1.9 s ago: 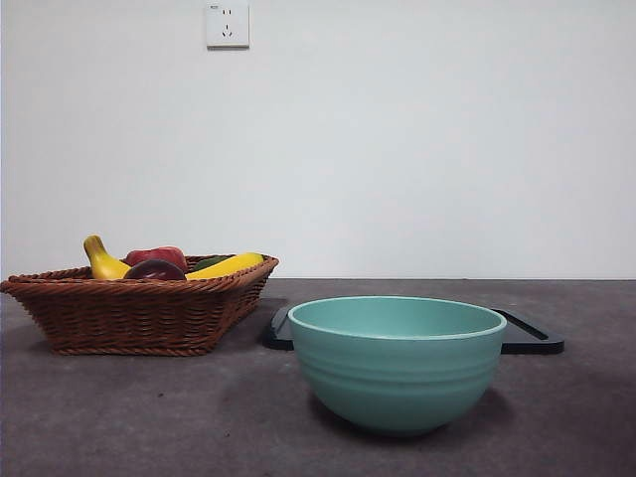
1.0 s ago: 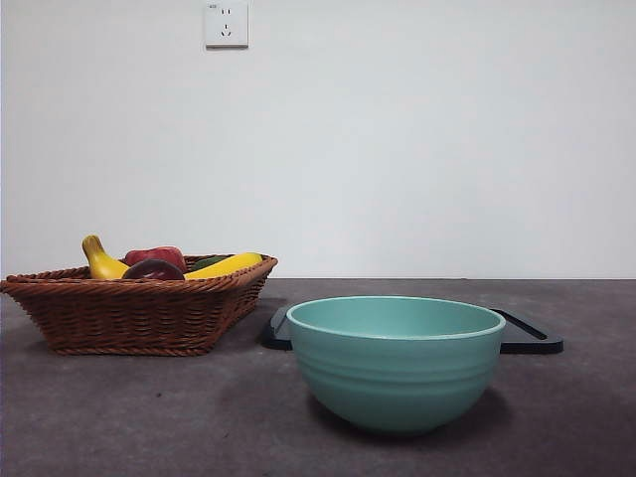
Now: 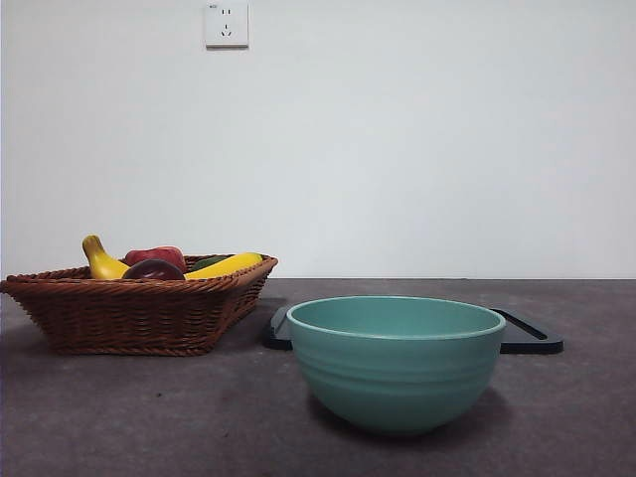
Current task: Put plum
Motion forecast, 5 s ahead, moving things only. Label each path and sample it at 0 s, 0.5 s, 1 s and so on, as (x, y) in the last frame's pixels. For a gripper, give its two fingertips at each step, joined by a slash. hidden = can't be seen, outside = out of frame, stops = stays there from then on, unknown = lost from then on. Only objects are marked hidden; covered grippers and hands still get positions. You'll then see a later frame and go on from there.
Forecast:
dark red plum: (154, 287) (154, 287) (154, 287) (154, 287) (154, 287) (154, 287) (150, 287) (178, 179) (325, 228) (384, 309) (394, 343)
left gripper: outside outside outside (0, 50)/(34, 4) (85, 139)/(160, 107) (112, 255)/(186, 244) (121, 297)/(182, 293) (147, 188)/(211, 185) (286, 241)/(369, 231) (346, 325)/(434, 317) (360, 354)/(449, 348)

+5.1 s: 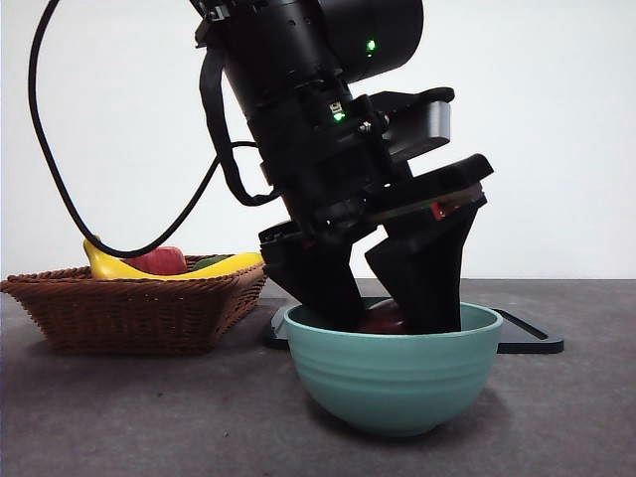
dark red plum: (396, 346) (401, 346) (401, 346) (401, 346) (401, 346) (401, 346) (401, 346) (396, 310) (391, 207) (406, 258) (397, 289)
teal ribbed bowl: (394, 365) (395, 365) (395, 365) (395, 365) (395, 365) (395, 365) (394, 365) (390, 327) (384, 218) (400, 268) (390, 300)
left gripper: (364, 356)/(453, 350) (388, 212)/(471, 192) (203, 63)/(259, 15) (83, 85)/(125, 10) (75, 116)/(115, 25) (75, 116)/(115, 24) (75, 116)/(115, 24) (75, 116)/(115, 24) (74, 116)/(115, 24) (72, 118)/(113, 25) (70, 119)/(110, 27)
right gripper: outside outside outside outside outside (453, 276)/(515, 298) (439, 321)/(488, 332) (441, 303)/(460, 308) (431, 207)/(442, 212) (441, 258)/(449, 260) (430, 284)/(445, 288)

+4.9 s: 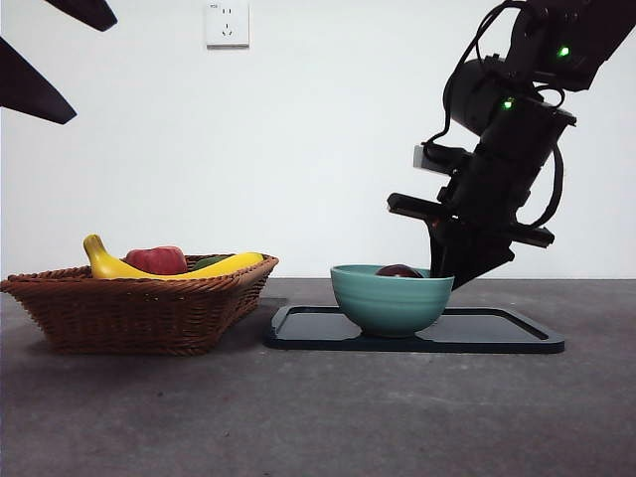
left gripper: (70, 119)/(110, 27) (70, 119)/(110, 27) (70, 119)/(110, 27) (70, 119)/(110, 27) (70, 119)/(110, 27) (108, 91)/(147, 2) (242, 77)/(299, 23) (340, 183)/(398, 157) (359, 262)/(418, 251) (364, 287)/(422, 281) (369, 286)/(420, 283)
right gripper: (433, 291)/(442, 294) (424, 262)/(455, 270) (486, 88)/(522, 100) (546, 36)/(582, 68) (567, 67)/(599, 103) (567, 67)/(599, 103) (567, 67)/(599, 103) (567, 67)/(599, 103) (577, 74)/(610, 110) (581, 76)/(613, 113) (581, 77)/(613, 113)

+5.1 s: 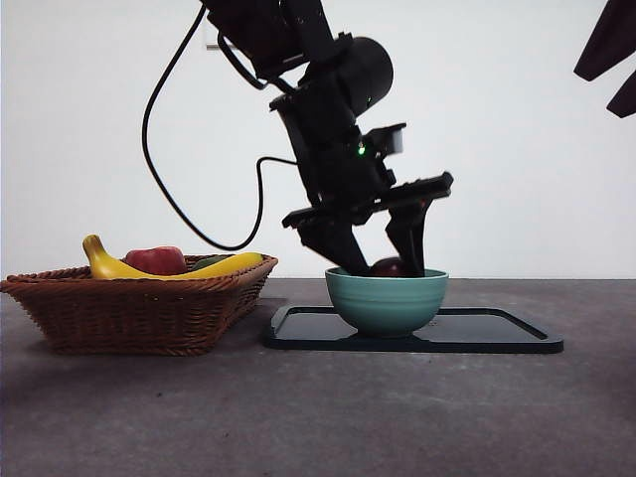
dark red plum: (392, 282) (331, 98) hidden (140, 175) (167, 264) (167, 287) stops
left gripper: (370, 284)/(419, 281) (307, 101)/(354, 88) outside (109, 166)/(172, 167) (143, 261)/(198, 260) (139, 264)/(194, 260) (117, 206)/(182, 194) (78, 93)/(137, 33) (35, 87)/(75, 0) stops
right gripper: (581, 77)/(613, 113) (581, 76)/(613, 113) (574, 72)/(607, 109) (571, 71)/(604, 106) (571, 71)/(604, 106) (571, 71)/(604, 106) (571, 71)/(604, 106) (569, 69)/(602, 105) (559, 64)/(593, 100) (520, 72)/(575, 113) (449, 161)/(497, 179)

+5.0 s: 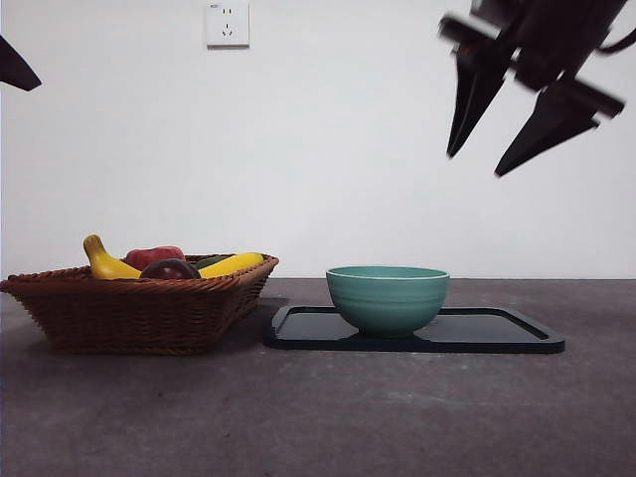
teal ribbed bowl: (388, 301) (388, 301) (388, 282) (397, 199) (422, 71) (417, 274) (404, 358) stops
right gripper: (450, 156)/(498, 175) (424, 268)/(469, 280) (429, 271)/(449, 277) (445, 191)/(454, 193) (482, 55)/(496, 62) (464, 246)/(478, 250) (453, 324)/(467, 324) (450, 303)/(474, 303) (434, 196)/(480, 202) (539, 12)/(585, 40) outside

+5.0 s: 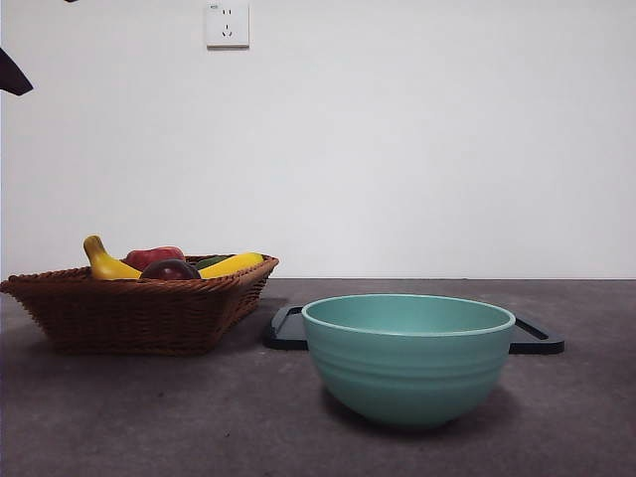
left gripper: (26, 92)/(75, 0) (40, 62)/(55, 37) (43, 56)/(51, 45) outside outside outside outside outside outside outside outside

